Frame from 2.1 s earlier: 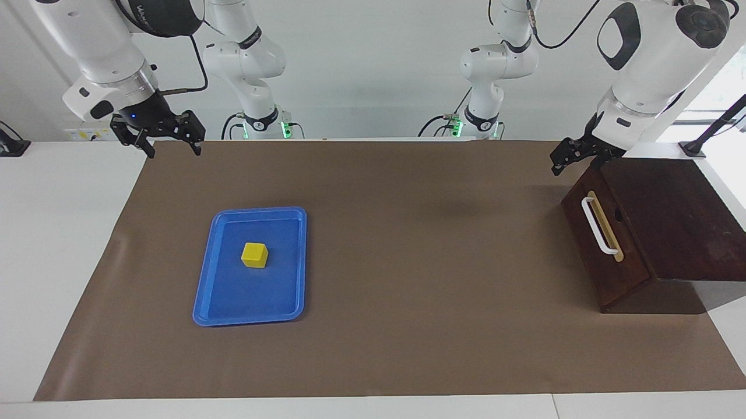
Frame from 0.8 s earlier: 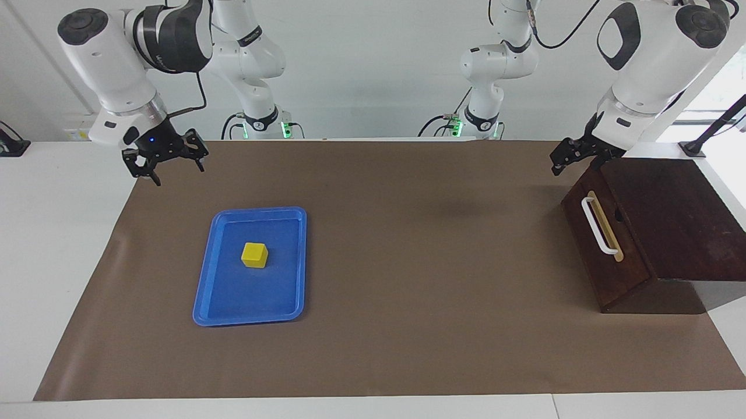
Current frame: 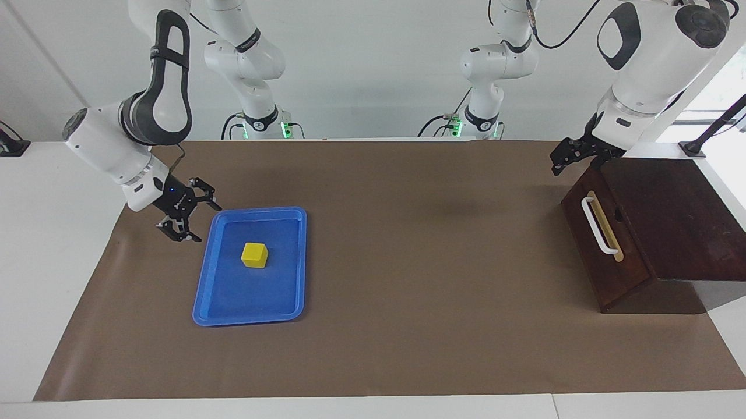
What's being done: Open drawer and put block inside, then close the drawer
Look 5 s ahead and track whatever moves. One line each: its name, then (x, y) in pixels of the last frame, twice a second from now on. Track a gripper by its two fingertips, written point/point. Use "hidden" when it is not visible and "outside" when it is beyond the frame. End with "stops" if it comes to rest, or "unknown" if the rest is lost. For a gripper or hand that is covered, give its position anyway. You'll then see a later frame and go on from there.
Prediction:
yellow block: (254, 255) (254, 255) (254, 255) (254, 255) (256, 253) (261, 252) (280, 241) (322, 219) (368, 205) (394, 199) (411, 194)
wooden drawer with white handle: (654, 229) (654, 229) (654, 229) (654, 229) (654, 229) (642, 229) (613, 229) (598, 229) stops
robot's left gripper: (557, 172)/(593, 167) (557, 172)/(593, 167) (567, 191)/(605, 184) (567, 226)/(606, 219) (572, 234)/(610, 228) (560, 236)/(597, 232) (513, 238)/(550, 235) (504, 236)/(540, 234) (506, 218)/(542, 210) (487, 221)/(501, 195) (457, 217)/(457, 188)
robot's right gripper: (201, 240)/(219, 212) (229, 252)/(241, 223) (241, 262)/(248, 234) (246, 265)/(253, 237) (251, 262)/(255, 244) (254, 264)/(258, 247) (268, 253)/(271, 235) (324, 224)/(325, 206) (372, 212)/(371, 194) (399, 205)/(397, 189) (410, 201)/(408, 185)

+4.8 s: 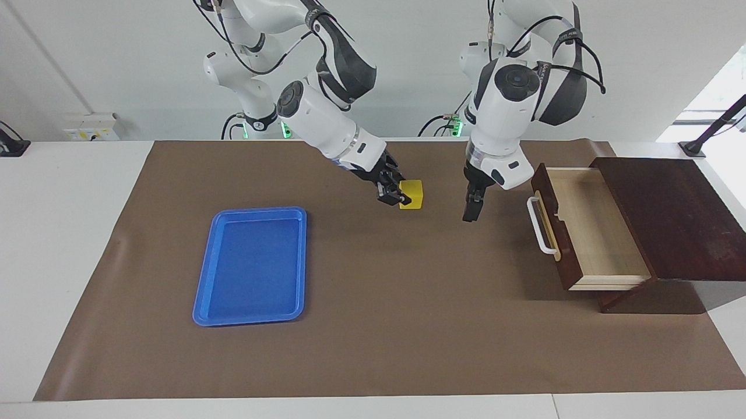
yellow block: (410, 194) (414, 192) (415, 194) (415, 194) (415, 194) (414, 194) (415, 194) (416, 194) (459, 196) (558, 203) (580, 213)
robot's left gripper: (467, 219)/(469, 191) (440, 215)/(437, 187) (432, 213)/(429, 186) (415, 209)/(415, 183) (417, 209)/(417, 185) (420, 209)/(419, 186) (421, 207)/(420, 191) (424, 208)/(423, 192) (503, 206)/(498, 189) (592, 213)/(583, 195) (592, 225)/(584, 208)
robot's right gripper: (408, 202)/(406, 186) (414, 198)/(411, 182) (411, 202)/(410, 185) (412, 202)/(410, 185) (413, 201)/(411, 185) (412, 202)/(410, 185) (412, 202)/(411, 186) (411, 205)/(410, 181) (409, 206)/(409, 177) (365, 213)/(370, 179) (295, 203)/(315, 170)

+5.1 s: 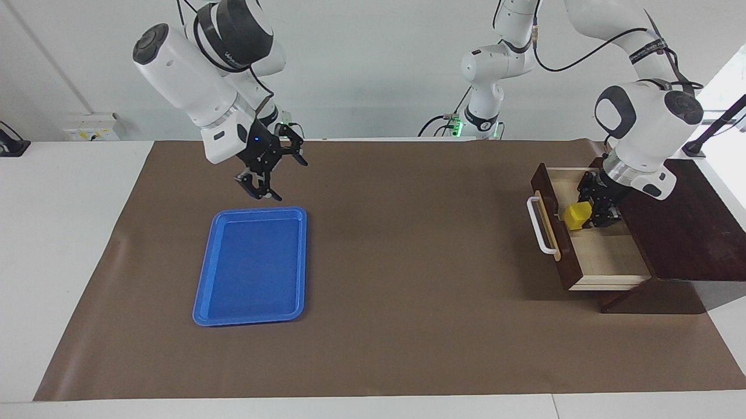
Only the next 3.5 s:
wooden drawer with white handle: (598, 229) (598, 229) (598, 229) (621, 229) (652, 229) stops
robot's left gripper: (588, 226)/(579, 209) (595, 225)/(581, 196) (547, 236)/(541, 206) (586, 238)/(573, 209) (617, 233)/(603, 204) (601, 206)/(609, 179) (561, 180)/(593, 169) (553, 169)/(590, 165)
robot's right gripper: (281, 198)/(304, 167) (213, 188)/(248, 165) (171, 156)/(213, 150) (162, 150)/(205, 150) stops

